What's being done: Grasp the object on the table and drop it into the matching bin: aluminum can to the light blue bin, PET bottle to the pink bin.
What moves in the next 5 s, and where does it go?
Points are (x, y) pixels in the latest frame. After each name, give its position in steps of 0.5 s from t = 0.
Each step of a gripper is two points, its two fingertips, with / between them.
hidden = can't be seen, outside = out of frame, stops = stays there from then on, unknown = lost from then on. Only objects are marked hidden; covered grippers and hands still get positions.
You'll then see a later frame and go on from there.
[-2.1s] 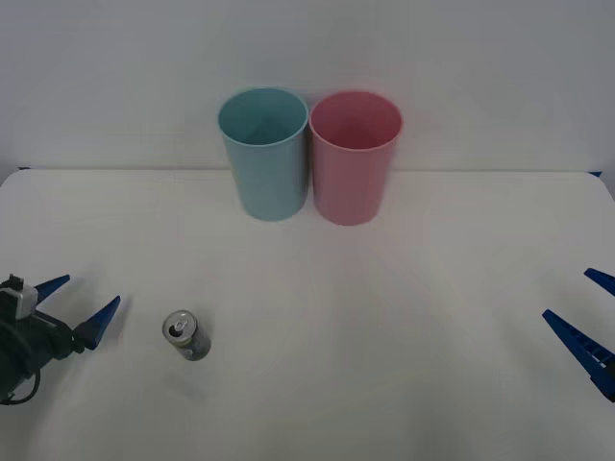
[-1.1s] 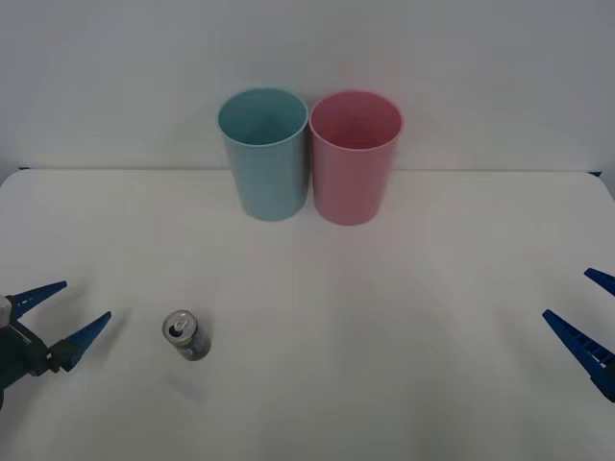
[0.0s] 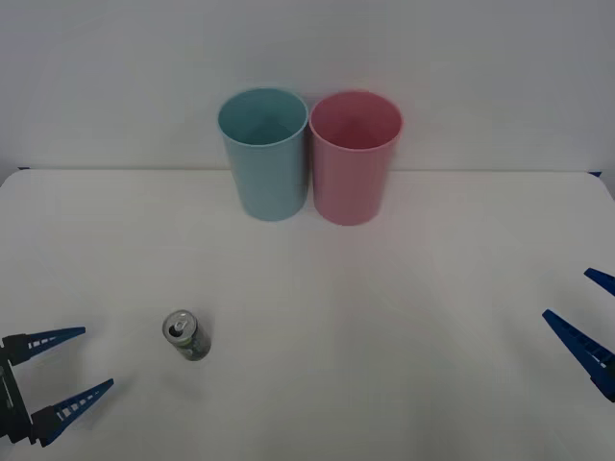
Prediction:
aluminum can: (186, 335) (186, 335) (186, 335) (186, 335) (186, 335) (186, 335) (185, 335) (180, 330) (158, 297) (147, 244) (161, 187)
robot's left gripper: (109, 381)/(83, 333) (131, 382)/(106, 335) (163, 382)/(139, 334) (186, 371)/(161, 323) (207, 359)/(180, 314) (213, 357)/(187, 312) (211, 338)/(201, 322) (200, 326)/(198, 323) (179, 291)/(176, 289) (167, 236)/(164, 233) (158, 168)/(154, 166)

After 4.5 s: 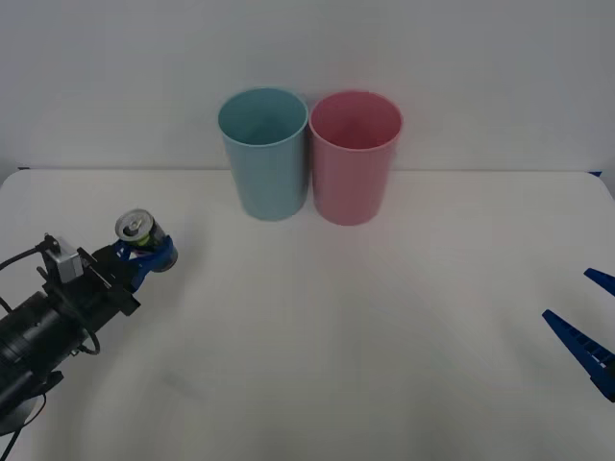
aluminum can: (146, 240) (162, 183) (178, 126) (199, 78) (232, 64) (247, 56) (251, 66) (256, 97) (260, 137) (263, 168) (263, 168)
robot's left gripper: (167, 232)/(164, 230) (158, 164)/(154, 162) (173, 107)/(170, 106) (218, 67)/(214, 66) (249, 56)/(245, 55) (262, 47)/(258, 46) (263, 47)/(260, 46) (284, 54)/(243, 40) (271, 64)/(219, 48) (205, 104)/(154, 83) (118, 171)/(68, 140)

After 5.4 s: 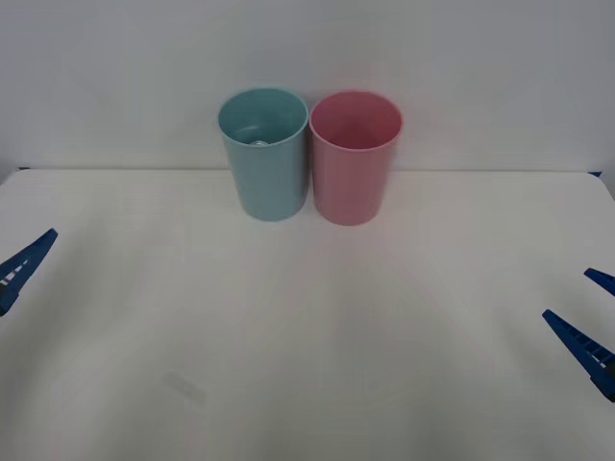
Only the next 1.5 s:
robot's left gripper: (48, 235)/outside (4, 300)/outside outside outside

